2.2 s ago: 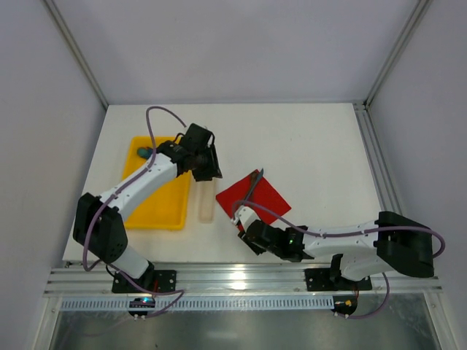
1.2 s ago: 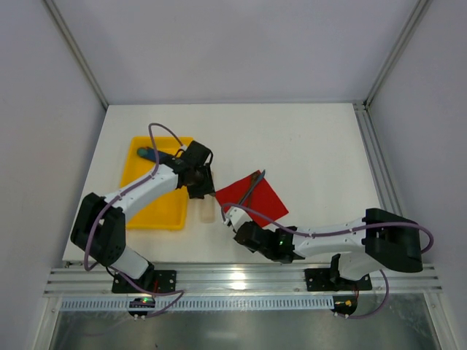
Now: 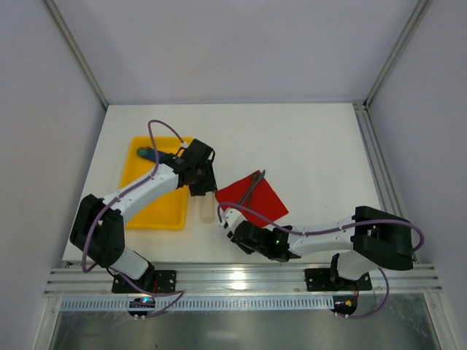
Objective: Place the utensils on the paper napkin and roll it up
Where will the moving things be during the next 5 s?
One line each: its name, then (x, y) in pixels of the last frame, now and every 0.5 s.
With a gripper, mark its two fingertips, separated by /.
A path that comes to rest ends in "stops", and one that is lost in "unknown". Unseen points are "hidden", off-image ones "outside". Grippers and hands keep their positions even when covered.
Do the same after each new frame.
robot's left gripper: (206, 194)/(216, 191) (204, 192)/(215, 190) (205, 193)/(215, 190) (208, 200)/(219, 198) (214, 205)/(224, 204) (215, 210)/(226, 208) (229, 208)/(239, 209) (238, 209)/(246, 213) (239, 211)/(247, 215) (241, 213)/(249, 218) (242, 213)/(249, 218)
robot's right gripper: (239, 240)/(243, 234) (240, 236)/(241, 235) (244, 228)/(244, 228) (245, 216)/(245, 216) (248, 209)/(248, 209) (242, 207)/(242, 207) (247, 207)/(247, 207) stops

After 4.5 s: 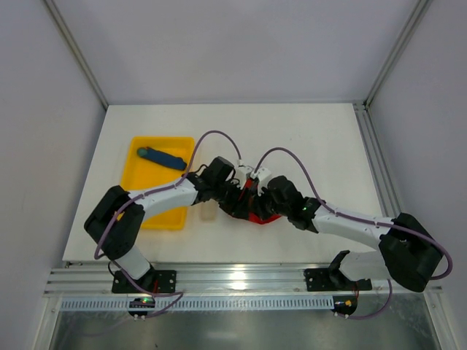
robot's left gripper: (241, 213)/(249, 218) (242, 213)/(249, 218) (239, 209)/(247, 214) (232, 201)/(243, 204) (228, 202)/(239, 203) (222, 201)/(234, 200) (202, 193)/(215, 190) (197, 191)/(211, 187) stops
robot's right gripper: (250, 208)/(250, 208) (248, 207)/(248, 207) (251, 208)/(251, 208) (258, 222)/(259, 222) (259, 220)/(259, 220) (256, 222)/(256, 222) (249, 226)/(253, 223) (243, 236)/(250, 228) (241, 239)/(247, 231) (242, 239)/(246, 234) (243, 233)/(244, 233)

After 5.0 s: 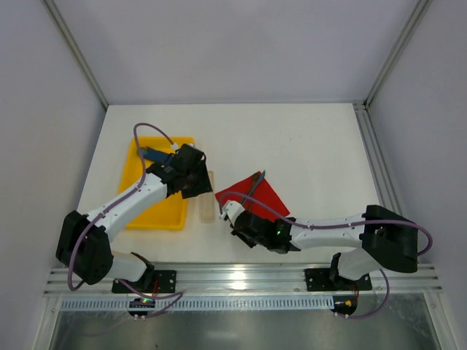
robot's left gripper: (198, 194)/(211, 190) (202, 199)/(215, 195) (208, 202)/(221, 200) (214, 205)/(227, 203) (229, 210)/(241, 209) (233, 211)/(245, 210) stops
robot's right gripper: (243, 232)/(243, 232) (245, 219)/(246, 219) (246, 210)/(246, 210) (249, 203)/(249, 203) (251, 200)/(251, 200) (250, 200)/(254, 199) (259, 195)/(262, 194) (256, 205)/(257, 205) (253, 207)/(254, 206) stops

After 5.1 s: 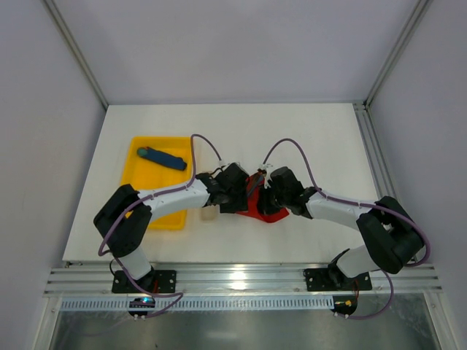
robot's left gripper: (235, 211)/(247, 210) (238, 214)/(249, 213) (241, 215)/(251, 214) (243, 215)/(253, 213) (243, 217)/(252, 216) (240, 216)/(250, 214) (238, 215)/(248, 213) (239, 212)/(249, 211) (237, 211)/(248, 209) (231, 208)/(241, 206) (230, 207)/(239, 206)

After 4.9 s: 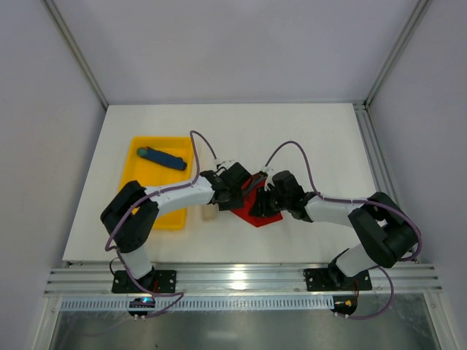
robot's left gripper: (231, 208)/(239, 206) (229, 208)/(238, 206) (228, 208)/(237, 207) (228, 209)/(237, 207) (228, 211)/(236, 209) (233, 210)/(244, 208) (249, 211)/(254, 210) (256, 212)/(256, 212) (246, 216)/(246, 216) (239, 214)/(239, 214) (235, 214)/(235, 214)
robot's right gripper: (249, 214)/(253, 213) (252, 213)/(256, 211) (252, 208)/(255, 207) (246, 215)/(248, 215) (249, 220)/(251, 219) (257, 222)/(259, 221) (263, 225)/(265, 225) stops

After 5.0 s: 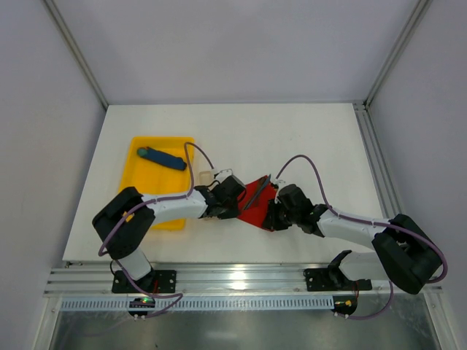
robot's right gripper: (263, 226)/(265, 225) (263, 226)/(265, 225) (263, 226)/(265, 225) (264, 227)/(266, 226) (266, 228)/(268, 228) (272, 230)/(274, 229) (259, 214)/(262, 213) (244, 218)/(246, 217) (239, 218)/(241, 218) (239, 217)/(240, 217) (245, 221)/(246, 221)

